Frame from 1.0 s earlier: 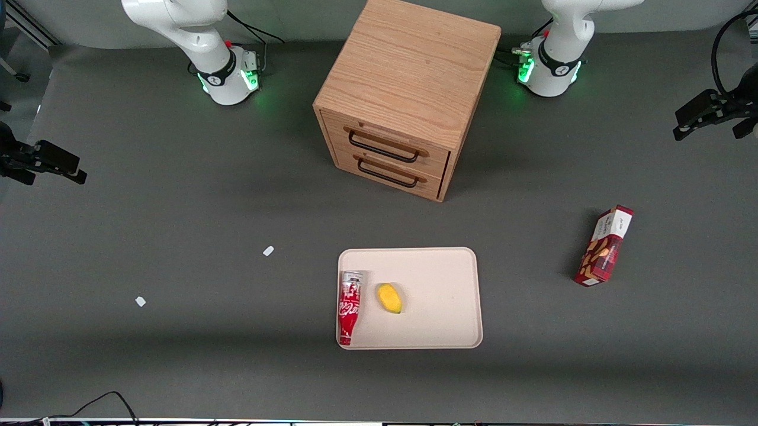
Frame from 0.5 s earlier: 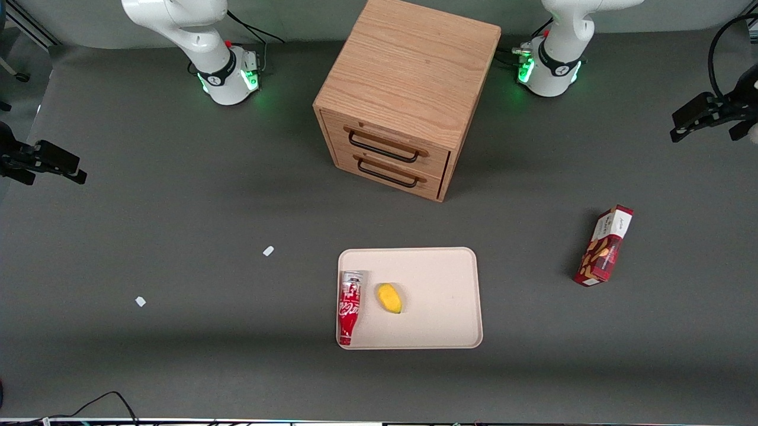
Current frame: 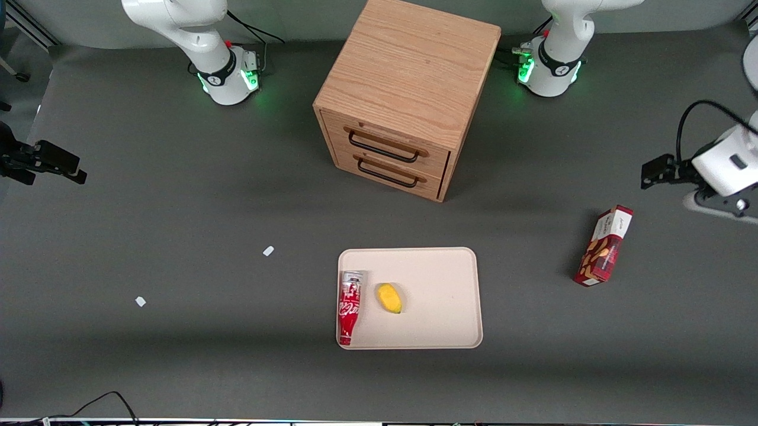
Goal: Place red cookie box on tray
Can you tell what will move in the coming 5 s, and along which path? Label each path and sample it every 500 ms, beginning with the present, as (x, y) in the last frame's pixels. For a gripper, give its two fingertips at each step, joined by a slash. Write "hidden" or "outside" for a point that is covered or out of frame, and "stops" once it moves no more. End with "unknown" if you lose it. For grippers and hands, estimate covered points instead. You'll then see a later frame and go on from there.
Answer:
red cookie box: (604, 246) (604, 246) (604, 246) (604, 246) (604, 246) (626, 245) (633, 221) (574, 229) (505, 264) (476, 282) (470, 289)
gripper: (644, 186)/(692, 196) (616, 229)/(655, 243) (594, 240)/(629, 254) (592, 244)/(614, 253) (599, 248)/(605, 250) (618, 249)/(623, 251) (641, 225)/(647, 226) (573, 228)/(579, 228) (496, 272)/(501, 272) (472, 287)/(476, 287) (466, 292)/(473, 292)

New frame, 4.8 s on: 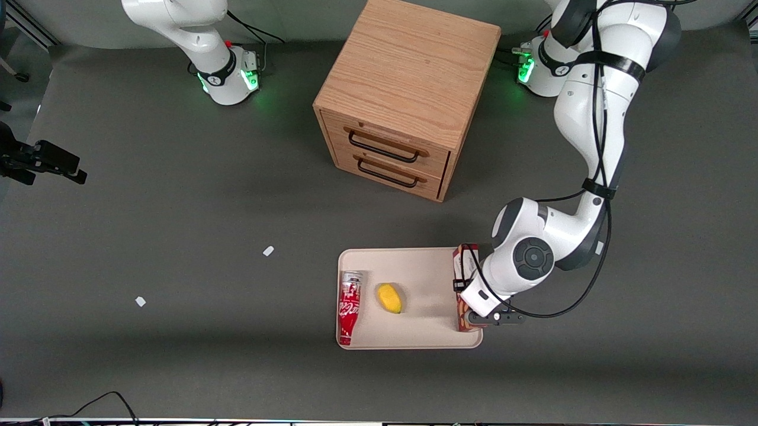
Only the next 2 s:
gripper: (466, 291)/(471, 291) (461, 296)/(485, 297) (456, 297)/(490, 297) (457, 297)/(493, 295) (537, 265)/(578, 256)

